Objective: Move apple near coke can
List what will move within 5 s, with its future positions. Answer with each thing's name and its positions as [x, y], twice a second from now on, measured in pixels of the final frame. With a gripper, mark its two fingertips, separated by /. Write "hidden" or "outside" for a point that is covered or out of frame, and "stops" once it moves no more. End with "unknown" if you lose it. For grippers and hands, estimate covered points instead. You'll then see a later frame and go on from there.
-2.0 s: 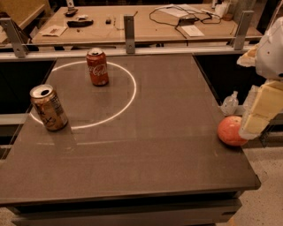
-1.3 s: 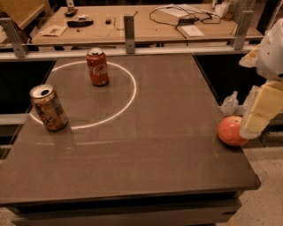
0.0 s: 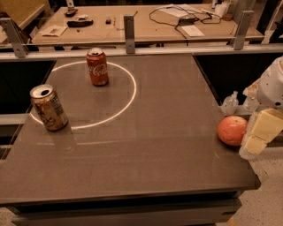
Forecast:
red apple: [233, 131] [233, 131] [233, 131] [234, 128] [235, 119] [237, 111] [228, 108] [212, 103] [195, 98] [179, 96] [164, 91]
robot gripper with yellow fingers: [245, 155]/[244, 93] [242, 165]/[241, 104] [235, 164]/[234, 109] [229, 155]/[229, 108] [230, 139]/[230, 100] [230, 123]/[231, 91] [221, 114]/[224, 89] [206, 107]/[210, 86] [190, 101]/[195, 81] [173, 99]/[179, 81] [159, 92]/[165, 77]

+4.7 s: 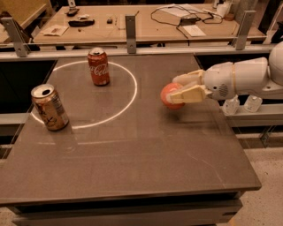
red apple: [174, 96] [159, 88] [145, 84] [131, 81] [122, 80] [118, 81] [115, 82] [113, 83] [113, 84] [113, 84] [111, 82]
robot gripper with yellow fingers: [168, 98]/[174, 81] [154, 90]/[160, 74] [140, 84]/[147, 70] [127, 80]/[133, 68] [119, 80]/[124, 68] [114, 81]/[119, 69] [110, 82]/[116, 70] [109, 83]/[114, 71] [108, 85]/[114, 71] [108, 86]/[114, 72] [109, 90]/[119, 71]

